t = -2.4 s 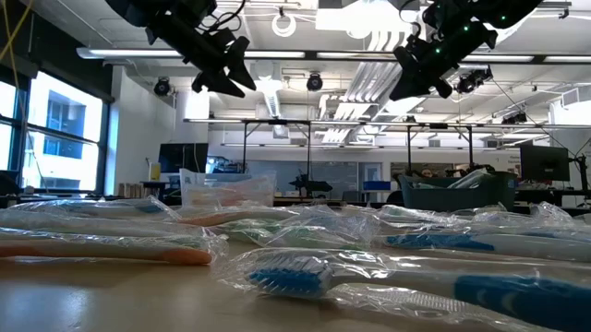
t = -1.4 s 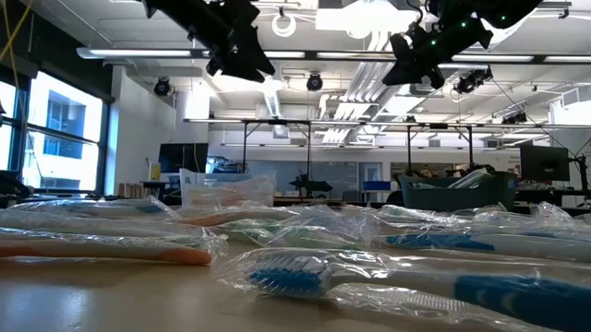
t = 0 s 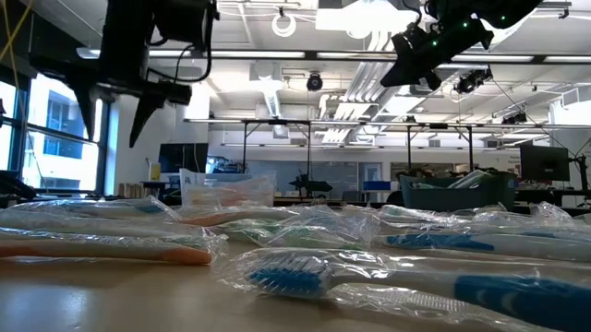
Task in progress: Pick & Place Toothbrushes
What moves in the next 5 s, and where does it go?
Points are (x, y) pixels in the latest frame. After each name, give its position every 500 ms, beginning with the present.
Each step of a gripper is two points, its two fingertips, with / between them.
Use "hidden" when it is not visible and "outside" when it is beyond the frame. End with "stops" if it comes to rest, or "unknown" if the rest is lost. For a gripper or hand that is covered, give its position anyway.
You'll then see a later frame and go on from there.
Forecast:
wrapped blue and white toothbrush: hidden hidden hidden hidden hidden hidden hidden hidden hidden (148, 163) (155, 121)
robot's left gripper: (93, 142)/(130, 147) (81, 194)/(121, 196) (74, 210)/(114, 211) (87, 218)/(115, 217) (101, 218)/(109, 217) (101, 218)/(108, 218) (100, 218)/(108, 217) (103, 217)/(106, 216) (127, 201)/(128, 201) (152, 169)/(154, 168) (177, 120)/(178, 119)

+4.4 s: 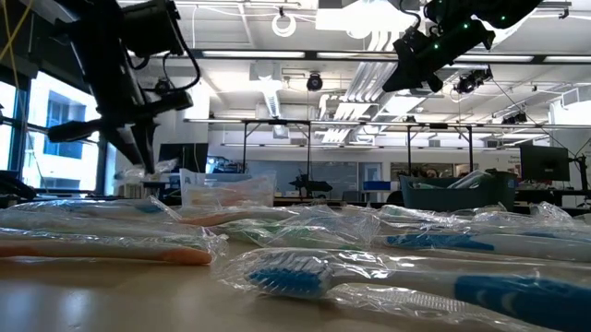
wrapped blue and white toothbrush: (146, 172) (157, 126) (150, 100) (97, 96) (45, 92) (4, 89) hidden hidden hidden hidden hidden
robot's left gripper: (149, 174)/(151, 174) (175, 129)/(176, 129) (165, 109)/(166, 109) (129, 83)/(130, 82) outside outside outside outside outside outside outside

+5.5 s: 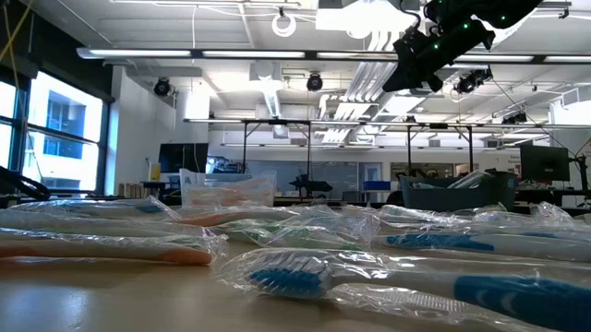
robot's left gripper: outside outside outside (68, 105)/(88, 93) (136, 122)/(152, 114) (186, 119)/(200, 111) (191, 119)/(204, 112) (205, 111)/(217, 104) (201, 114)/(214, 108) (198, 120)/(210, 115) (211, 110)/(222, 105)
robot's right gripper: (384, 90)/(385, 91) (384, 90)/(385, 91) (383, 87)/(384, 88) (383, 87)/(384, 88) (383, 87)/(384, 88) (383, 89)/(385, 90) (384, 89)/(385, 90) (384, 90)/(385, 91) (379, 88)/(381, 89) (368, 85)/(368, 85) (377, 102)/(378, 103)

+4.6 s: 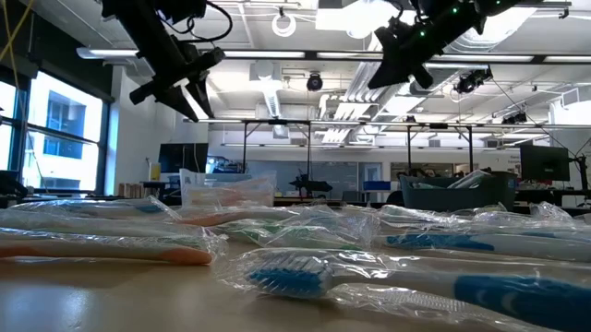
wrapped pink and white toothbrush: (438, 219) (438, 219) (438, 219) (438, 219) (438, 219) (438, 219) (438, 219) (438, 219) (435, 215) (428, 206) (421, 197)
robot's left gripper: (199, 120)/(210, 115) (212, 110)/(223, 104) (212, 110)/(223, 104) (212, 110)/(223, 104) (212, 110)/(223, 104) (212, 110)/(223, 104) (212, 110)/(223, 104) (212, 110)/(223, 104) (218, 109)/(228, 103) stops
robot's right gripper: (369, 89)/(369, 89) (377, 102)/(377, 102) (383, 108)/(383, 108) (395, 127)/(400, 129) (396, 177)/(398, 179) (406, 211)/(407, 211) (404, 216)/(405, 216) (407, 222)/(408, 221) (406, 222)/(407, 222) (406, 222)/(407, 222) (400, 212)/(401, 212)

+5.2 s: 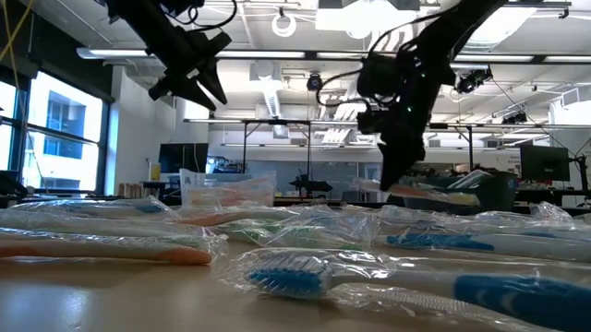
wrapped pink and white toothbrush: (417, 193) (371, 151) (331, 113) (317, 92) (311, 86) (311, 86) (310, 84) (309, 83) (308, 82) (307, 81) (282, 97)
robot's left gripper: (216, 108)/(226, 102) (213, 109)/(221, 104) (242, 93)/(243, 93) (259, 90)/(260, 89) (284, 82)/(287, 72) (302, 83)/(305, 72) (305, 79)/(308, 68) (306, 81)/(310, 69) (308, 74)/(309, 71) (308, 74)/(308, 72) (297, 87)/(298, 86)
robot's right gripper: (382, 188)/(382, 188) (338, 139)/(339, 140) (315, 100)/(315, 101) (302, 70)/(302, 72) (299, 65)/(299, 66) (299, 65)/(299, 66) (299, 65)/(299, 66) (297, 64)/(297, 65) (295, 62)/(295, 63) (295, 58)/(296, 69) (333, 26)/(329, 50)

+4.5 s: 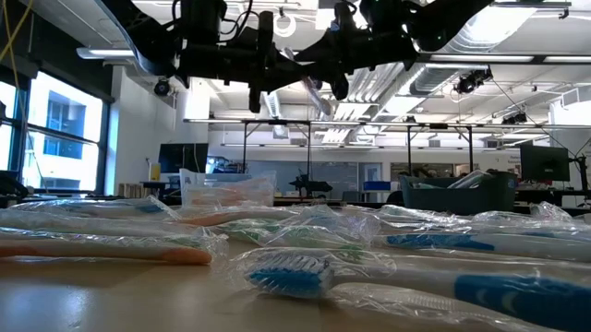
wrapped pink and white toothbrush: (307, 81) (282, 97) (256, 110) (229, 122) (211, 151) (213, 173) (221, 185) (224, 190) stops
robot's left gripper: (308, 74)/(308, 72) (297, 87)/(298, 86) (258, 110)/(259, 109) (230, 110)/(231, 110) (227, 140)/(228, 140) (226, 160)/(227, 160) (232, 160)/(241, 164) (249, 132)/(258, 132) (269, 122)/(270, 122) (277, 101)/(277, 101) (258, 89)/(258, 89)
robot's right gripper: (295, 58)/(296, 69) (333, 26)/(329, 50) (344, 67)/(347, 84) (351, 92)/(358, 106) (352, 94)/(359, 107) (353, 95)/(360, 108) (352, 95)/(360, 108) (353, 95)/(359, 107) (353, 96)/(360, 108) (354, 97)/(361, 109) (357, 101)/(364, 114)

